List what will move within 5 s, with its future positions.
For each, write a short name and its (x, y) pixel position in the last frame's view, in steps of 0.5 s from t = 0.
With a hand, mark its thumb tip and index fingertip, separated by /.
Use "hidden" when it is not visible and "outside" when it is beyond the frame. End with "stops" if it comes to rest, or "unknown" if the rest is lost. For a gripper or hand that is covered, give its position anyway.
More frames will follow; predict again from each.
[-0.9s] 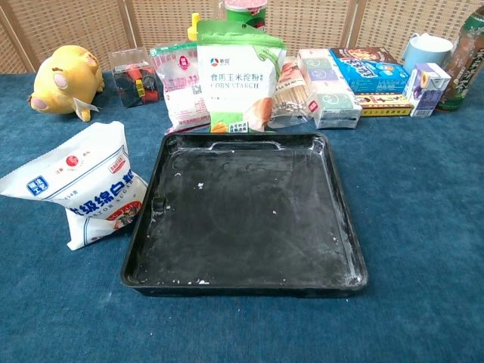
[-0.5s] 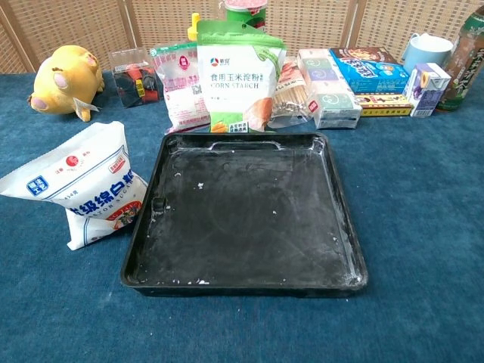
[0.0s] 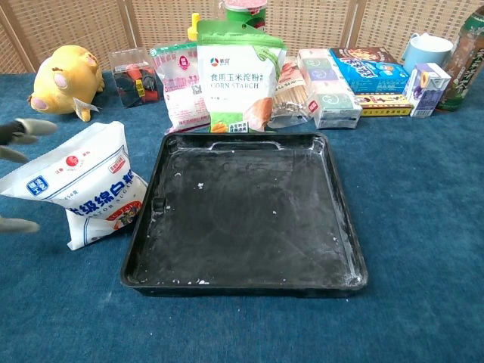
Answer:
white bag of castor sugar: (88, 184) (89, 184) (94, 178) (101, 166) (92, 135) (140, 121) (160, 116) (158, 110) (144, 108) (113, 113) (97, 169)
five-fingered robot hand: (38, 227)/(56, 128) (89, 225)/(95, 150) (112, 211)/(116, 154) (112, 191)/(123, 142) (90, 161)/(110, 104) (121, 130)/(166, 85) (148, 113)/(195, 91) (150, 103)/(198, 93) (133, 110)/(178, 90) (100, 129)/(125, 77) (76, 171)/(89, 110)

